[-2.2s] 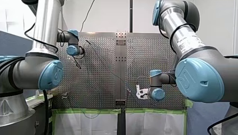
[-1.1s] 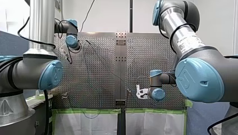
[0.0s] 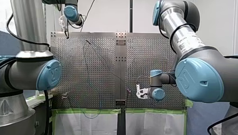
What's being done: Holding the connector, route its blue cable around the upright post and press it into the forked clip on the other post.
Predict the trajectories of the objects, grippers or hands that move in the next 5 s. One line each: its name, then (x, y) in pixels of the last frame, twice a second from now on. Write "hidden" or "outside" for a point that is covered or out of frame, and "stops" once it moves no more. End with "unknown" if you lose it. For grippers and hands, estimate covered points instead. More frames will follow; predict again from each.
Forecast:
robot's left gripper: (79, 22) (78, 30) (77, 36) (80, 33) (80, 33) (77, 33) (77, 33) (78, 33) (85, 31) (91, 35) (98, 41)

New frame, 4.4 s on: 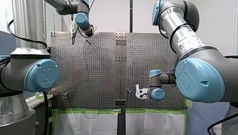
robot's left gripper: (90, 34) (96, 39) (98, 46) (94, 47) (93, 45) (96, 49) (97, 47) (96, 49) (99, 55) (103, 64) (106, 74)

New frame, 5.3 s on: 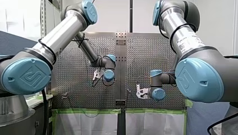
robot's left gripper: (109, 78) (113, 88) (119, 88) (120, 88) (119, 90) (119, 96) (120, 95) (119, 95) (120, 95) (120, 94) (123, 93)

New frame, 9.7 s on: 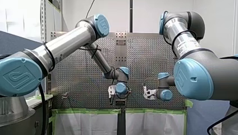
robot's left gripper: (125, 91) (125, 93) (127, 93) (127, 93) (126, 92) (123, 84) (123, 81) (119, 76) (116, 70) (111, 66) (108, 67)

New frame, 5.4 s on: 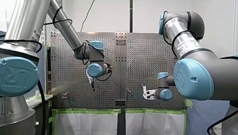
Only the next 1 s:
robot's left gripper: (109, 69) (110, 73) (110, 73)
robot's right gripper: (150, 93) (151, 93) (156, 89)

